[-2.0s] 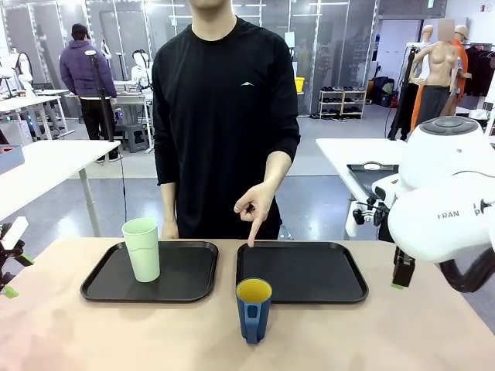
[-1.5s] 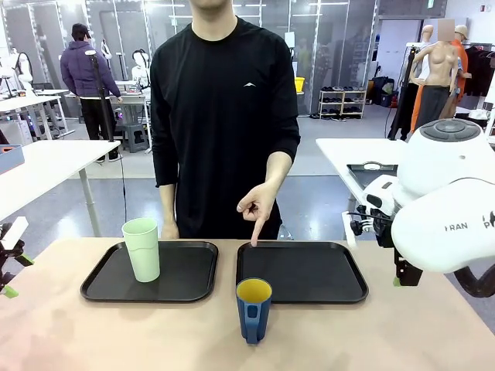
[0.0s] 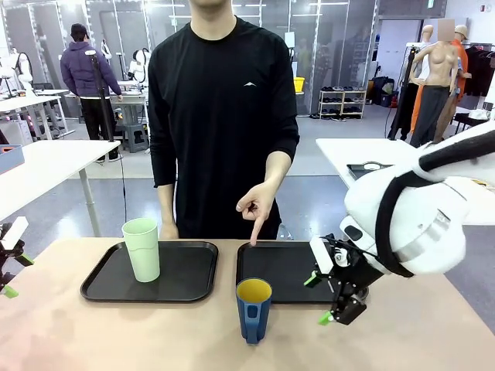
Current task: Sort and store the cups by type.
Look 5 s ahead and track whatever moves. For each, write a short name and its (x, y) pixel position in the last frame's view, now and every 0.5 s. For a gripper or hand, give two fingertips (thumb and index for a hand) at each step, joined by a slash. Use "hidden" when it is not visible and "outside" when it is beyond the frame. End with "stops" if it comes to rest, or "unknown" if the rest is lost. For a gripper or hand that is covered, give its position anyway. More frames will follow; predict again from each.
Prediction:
robot's right gripper: (307, 289)/(319, 322) (282, 292)/(289, 325) (271, 278)/(276, 309) (272, 279)/(278, 309) (270, 282)/(276, 312) (265, 286)/(272, 316) (260, 288)/(268, 317) (253, 294)/(262, 322) (245, 300)/(255, 328) (241, 304)/(252, 331) (238, 314)/(248, 335)

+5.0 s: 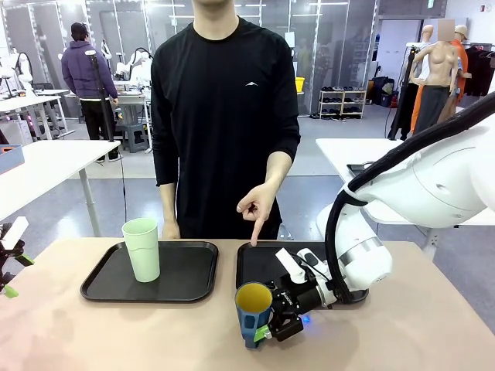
blue mug with yellow interior: (254, 313) (258, 312) (258, 302) (257, 282) (257, 280) (257, 280) (288, 252) (306, 232) (310, 227) (308, 235) (305, 246)
hand on the right: (238, 211)/(254, 246) (236, 205)/(246, 221) (287, 233)/(292, 233) (279, 240)/(284, 249) stops
robot's right gripper: (238, 314)/(248, 335) (241, 320)/(247, 332) (238, 306)/(248, 326) (237, 285)/(246, 306) (237, 282)/(246, 303) (238, 281)/(246, 302) (270, 254)/(276, 273) (292, 232)/(295, 246) (295, 228)/(297, 242) (294, 237)/(294, 249) (293, 248)/(292, 260)

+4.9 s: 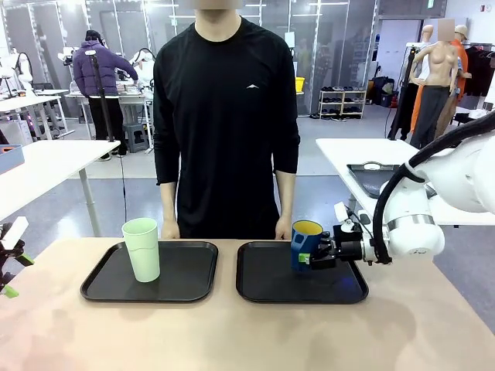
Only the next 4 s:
blue mug with yellow interior: (306, 245) (304, 248) (302, 250) stops
robot's right gripper: (293, 246)/(293, 258) (292, 252)/(291, 263) (292, 254)/(290, 265) (294, 255)/(292, 267) (296, 254)/(294, 267) (302, 254)/(301, 267) (320, 252)/(320, 266) (341, 251)/(341, 266) (343, 253)/(343, 268)

